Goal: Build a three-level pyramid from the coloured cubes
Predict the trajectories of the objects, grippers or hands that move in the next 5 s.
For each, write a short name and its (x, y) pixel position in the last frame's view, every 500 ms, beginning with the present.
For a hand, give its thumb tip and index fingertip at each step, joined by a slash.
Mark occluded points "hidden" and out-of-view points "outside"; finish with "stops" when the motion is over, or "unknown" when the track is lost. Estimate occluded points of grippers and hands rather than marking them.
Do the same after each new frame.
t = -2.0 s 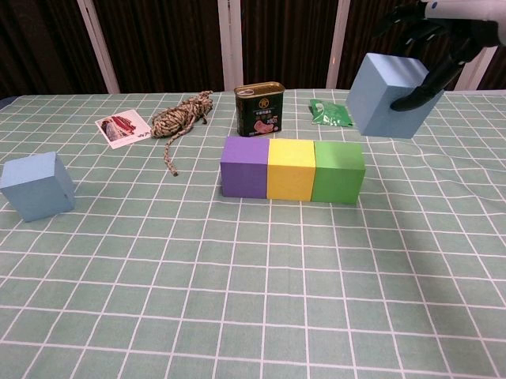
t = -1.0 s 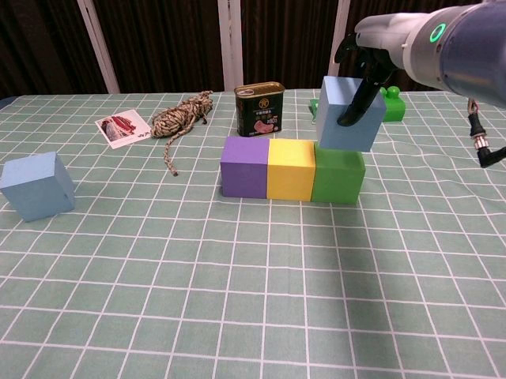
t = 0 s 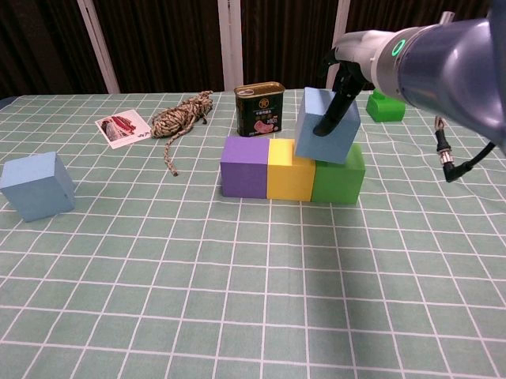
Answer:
light blue cube: (327, 125) (320, 129) (320, 126) (323, 129) (323, 127) (322, 130) stops
right robot hand: (314, 132)/(334, 92) (307, 136)/(327, 96) (307, 133)/(327, 94) (309, 137)/(328, 96) (310, 135)/(328, 96) (309, 139)/(327, 99) (308, 140)/(326, 99) (307, 141)/(324, 100) (308, 142)/(323, 99) (310, 145)/(318, 92) (323, 145)/(319, 77)

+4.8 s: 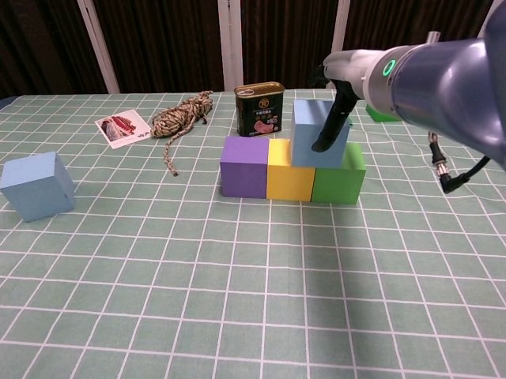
light blue cube: (39, 186) (39, 186) (39, 186) (39, 186) (39, 186) (39, 186) (39, 186) (39, 186) (52, 176) (82, 145) (144, 111)
right robot hand: (312, 148)/(311, 85) (340, 140)/(330, 65) outside outside outside outside outside outside outside outside outside
left robot hand: outside outside outside outside outside (4, 186)/(2, 135) (4, 191)/(1, 143) (21, 199)/(13, 157) (40, 190)/(30, 151) (67, 158)/(64, 118) (126, 121)/(129, 81)

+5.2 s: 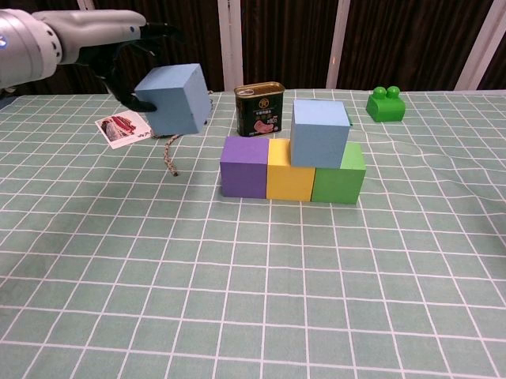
light blue cube: (175, 99) (214, 92) (221, 99) (234, 105) (248, 116) (257, 120) (258, 123) (263, 125) (264, 126) (267, 128) (268, 129)
left robot hand: (156, 108)/(161, 69) (197, 100)/(200, 63) (204, 104)/(210, 69) (218, 109)/(224, 75) (233, 120)/(238, 85) (242, 123)/(248, 88) (243, 126)/(250, 90) (247, 128)/(253, 92) (250, 130)/(255, 93) (253, 132)/(256, 96) (254, 133)/(257, 97)

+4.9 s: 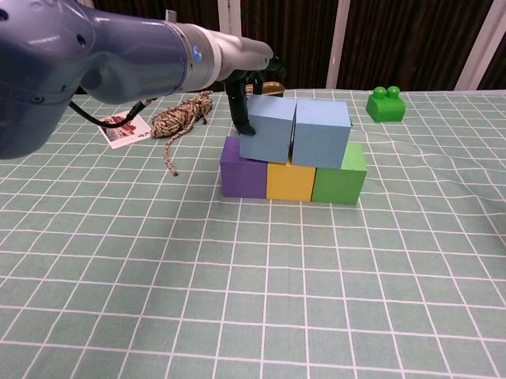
left robot hand: (255, 133)/(258, 97) (252, 134)/(255, 98) (252, 132)/(255, 96) (251, 131)/(253, 95) (252, 131)/(253, 95) (254, 134)/(255, 96) (255, 137)/(255, 98) (256, 137)/(256, 98) (253, 139)/(254, 98) (251, 140)/(255, 93) (251, 139)/(265, 79)

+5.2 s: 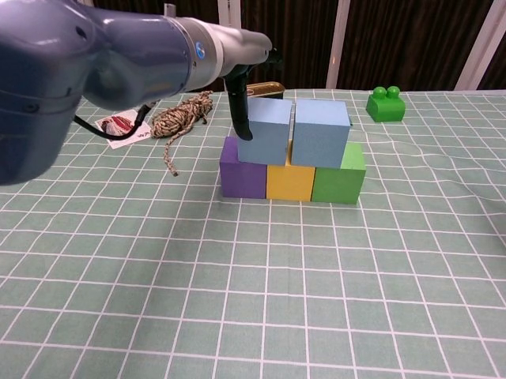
left robot hand: (251, 139)/(269, 73) (199, 115)/(223, 30) (107, 103)/(142, 0) outside outside outside outside outside outside outside outside

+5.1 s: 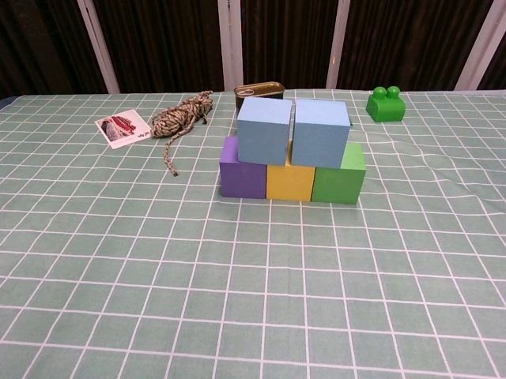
red cube: hidden hidden (493, 211) (481, 203) (484, 194) (483, 196) (483, 196) (483, 196) (485, 194) (487, 160) (489, 119)
right robot hand: outside outside (503, 221)/(491, 174) (501, 212)/(471, 169) (504, 203)/(471, 153) (504, 205)/(470, 135) (504, 205)/(482, 130) (499, 207)/(488, 150) (495, 202)/(491, 163) (500, 162)/(500, 126) (504, 118)/(504, 77)

